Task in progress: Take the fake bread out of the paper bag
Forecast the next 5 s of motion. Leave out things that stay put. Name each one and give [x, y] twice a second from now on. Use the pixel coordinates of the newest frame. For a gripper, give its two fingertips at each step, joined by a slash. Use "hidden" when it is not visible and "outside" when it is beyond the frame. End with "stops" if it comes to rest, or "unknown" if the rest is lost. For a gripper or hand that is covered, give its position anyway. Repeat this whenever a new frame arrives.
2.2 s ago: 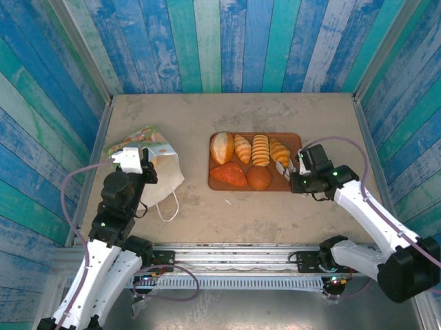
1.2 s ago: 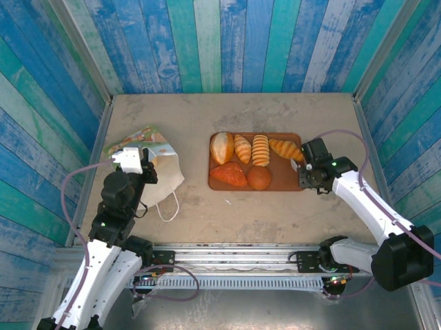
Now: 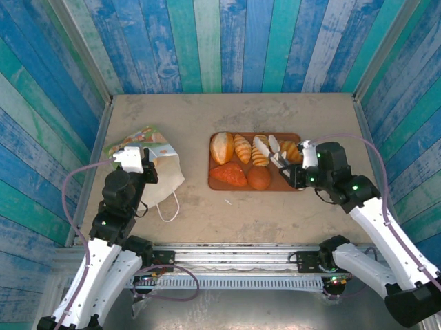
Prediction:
white-tipped metal tongs: [280, 162] [229, 183] [193, 197] [182, 193] [177, 186] [174, 183] [172, 181] [166, 177] [160, 173] [160, 177] [161, 185]
robot's right gripper: [280, 170]/[288, 169] [236, 193]/[242, 188] [202, 206]/[207, 200] [191, 204]/[197, 198] [183, 197]/[190, 193] [179, 195]/[186, 192] [179, 193]/[186, 190] [173, 192]/[181, 189] [163, 185]/[172, 182] [167, 187]/[172, 185] [178, 196]/[182, 192]

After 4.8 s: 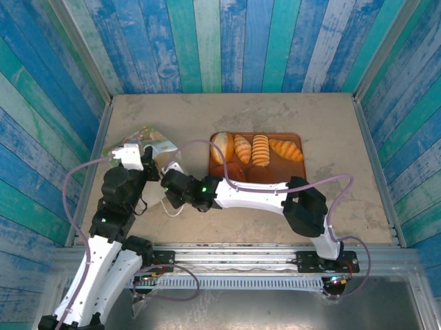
white-tipped metal tongs: [162, 181] [161, 189] [160, 196] [159, 200] [159, 197] [158, 194] [155, 190] [153, 186] [165, 186] [187, 187] [216, 188]
robot's right gripper: [171, 191]/[176, 187] [183, 195]/[187, 190] [179, 203]/[183, 196] [173, 207]/[177, 199] [169, 201]/[175, 193] [174, 201]/[181, 194] [166, 199]/[173, 191] [167, 195]/[172, 190] [174, 194]/[179, 189] [195, 201]/[199, 196] [227, 202]/[232, 196]

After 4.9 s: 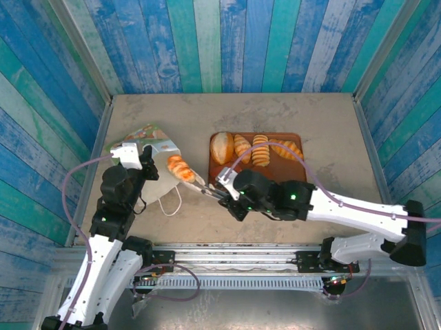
white-tipped metal tongs: [205, 188] [260, 186] [289, 188] [290, 191] [290, 192] [290, 191] [285, 184] [293, 174] [311, 165] [330, 163] [331, 166]
rectangular glazed bread roll: [181, 169] [247, 160] [284, 164] [285, 171] stops
robot's left gripper: [151, 147]/[151, 147] [150, 147]/[150, 147] [150, 147]/[150, 147] [150, 147]/[150, 147] [149, 147]/[149, 147] [149, 147]/[149, 147] [130, 151]/[130, 151] [128, 154]/[128, 154] [156, 143]/[156, 143] stops
robot's right gripper: [220, 202]/[224, 196] [266, 198]/[272, 195] [293, 201]/[300, 201] [288, 203]/[295, 202] [287, 205]/[299, 203] [288, 202]/[299, 200] [283, 194]/[293, 192] [282, 180]/[292, 178] [304, 169]/[314, 170] [327, 164]/[336, 167] [326, 166]/[335, 169]

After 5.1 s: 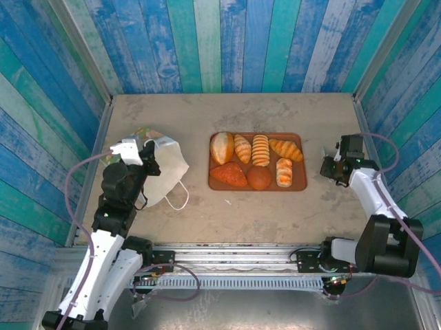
robot's right gripper: [325, 169]/[334, 171] [319, 177]/[329, 181] [316, 179]/[329, 183] [319, 165]/[335, 172] [241, 167]/[252, 165] [188, 192]/[198, 186] [176, 200]/[186, 195] [175, 204]/[182, 202] [180, 204]/[184, 202] [181, 198]/[184, 196] [181, 184]/[184, 182]

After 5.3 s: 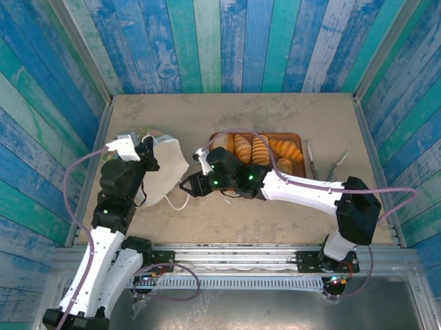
printed paper bag: [146, 164] [150, 163] [158, 154] [173, 136] [176, 131] stops
robot's left gripper: [151, 138]/[151, 138] [150, 136]/[151, 136] [148, 125]/[148, 125] [151, 104]/[151, 104] [153, 95]/[153, 95] [155, 88]/[155, 88] [146, 88]/[161, 86] [121, 95]/[149, 88] [119, 165]/[141, 153] [126, 162]/[149, 154] [129, 155]/[152, 148]
robot's right gripper: [181, 186]/[193, 181] [184, 198]/[187, 197] [191, 169]/[191, 169] [197, 134]/[198, 134] [200, 125]/[201, 125] [198, 119]/[200, 119] [190, 115]/[201, 112] [228, 107]/[252, 98] [310, 158]/[337, 160] [292, 155]/[317, 152] [295, 152]/[320, 148]

